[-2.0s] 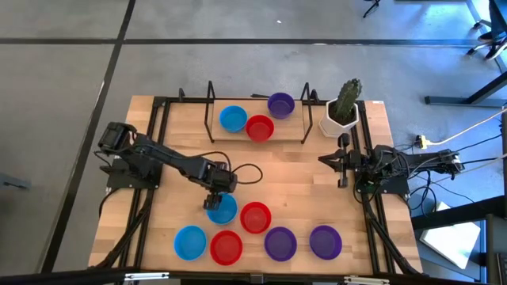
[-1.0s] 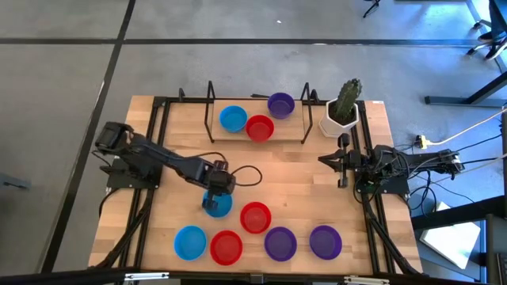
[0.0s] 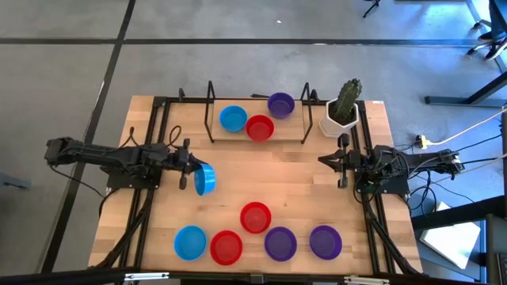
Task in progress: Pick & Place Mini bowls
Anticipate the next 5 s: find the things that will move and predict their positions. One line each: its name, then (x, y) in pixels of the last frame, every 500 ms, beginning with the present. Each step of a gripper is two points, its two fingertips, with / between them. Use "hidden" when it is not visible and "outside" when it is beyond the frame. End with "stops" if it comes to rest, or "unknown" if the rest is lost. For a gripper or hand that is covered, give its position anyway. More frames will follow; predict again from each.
blue mini bowl: (204, 180) (204, 170) (220, 120) (227, 117) (232, 116) stops
robot's left gripper: (209, 165)/(209, 165) (209, 156)/(209, 156) (217, 103)/(217, 103) (231, 94)/(231, 94) (231, 107)/(231, 107) (233, 109)/(234, 109) (233, 110)/(234, 112) (231, 104)/(233, 111) (235, 92)/(237, 101) (241, 108)/(241, 109) (225, 146)/(225, 146)

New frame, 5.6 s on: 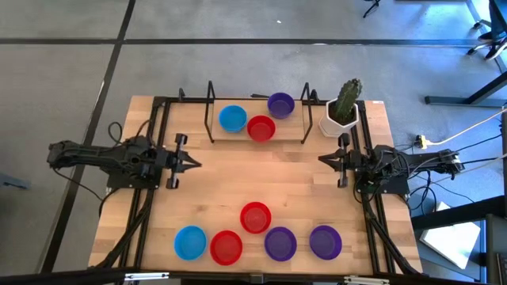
robot's right gripper: (318, 159)/(318, 158) (319, 158)/(319, 157) (319, 158)/(319, 157) (319, 157)/(319, 157) (319, 157)/(319, 156) (318, 157)/(318, 156) (318, 158)/(318, 157) (318, 158)/(318, 157) (318, 158)/(318, 157) (320, 159)/(320, 158) (291, 171)/(291, 170)

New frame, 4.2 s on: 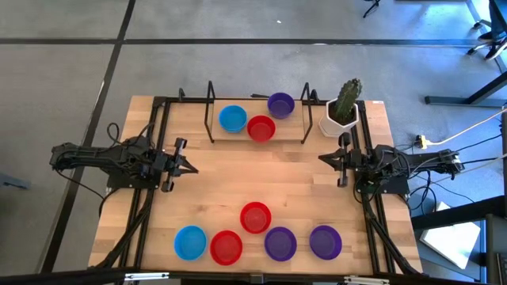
red mini bowl: (255, 218) (255, 218) (255, 218) (255, 218) (255, 218) (255, 217) (257, 210) (257, 196) (287, 184) (311, 181) (313, 181)
robot's right gripper: (318, 158)/(318, 157) (317, 161)/(317, 160) (278, 178)/(278, 177) (256, 203)/(254, 197) (253, 208)/(249, 196) (250, 208)/(248, 198) (250, 197)/(250, 197) (247, 181)/(247, 180) (287, 156)/(287, 156) (315, 165)/(314, 165) (315, 163)/(315, 163)

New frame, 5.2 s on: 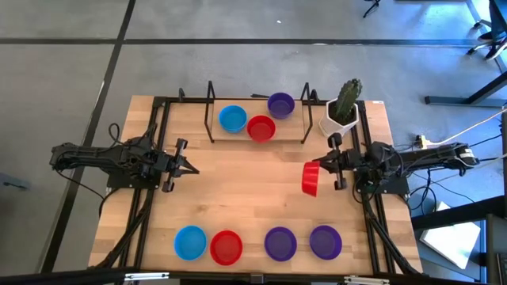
red mini bowl: (311, 179) (309, 176) (312, 175) (317, 176) (316, 177) (317, 178) (315, 178) (287, 160) (261, 139) (261, 130) (261, 122)
robot's right gripper: (314, 161)/(313, 161) (312, 159)/(312, 158) (316, 156)/(316, 155) (319, 160)/(319, 160) (317, 161)/(317, 161) (318, 163)/(318, 162) (318, 162)/(318, 161) (288, 145)/(288, 145) (262, 109)/(262, 109) (261, 103)/(261, 103) (264, 107)/(264, 107)

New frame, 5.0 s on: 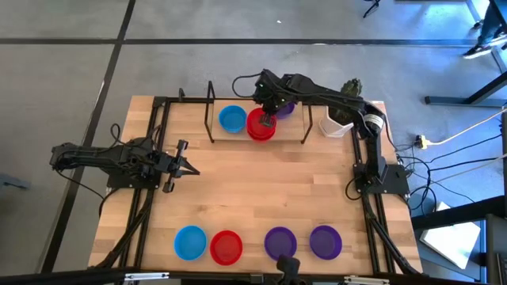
robot's right gripper: (264, 107)/(264, 107) (263, 106)/(263, 106) (263, 108)/(264, 108) (264, 111)/(264, 109) (262, 111)/(263, 107) (259, 103)/(262, 96) (263, 106)/(263, 106) (260, 105)/(260, 105) (262, 112)/(263, 112) (325, 150)/(325, 150) (327, 163)/(327, 163)

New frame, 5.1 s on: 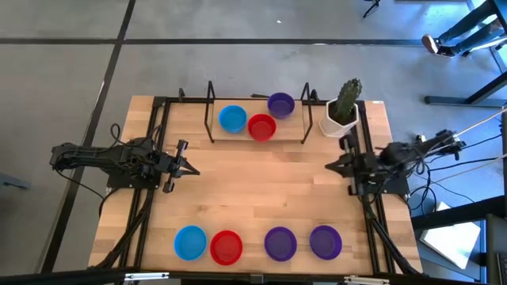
robot's right gripper: (325, 166)/(325, 166) (319, 172)/(319, 172) (317, 168)/(317, 168) (317, 169)/(317, 169) (317, 169)/(317, 169) (317, 168)/(317, 168) (309, 156)/(309, 156) (302, 187)/(302, 181) (322, 225)/(322, 217) (320, 234)/(319, 227) (323, 236)/(322, 228)

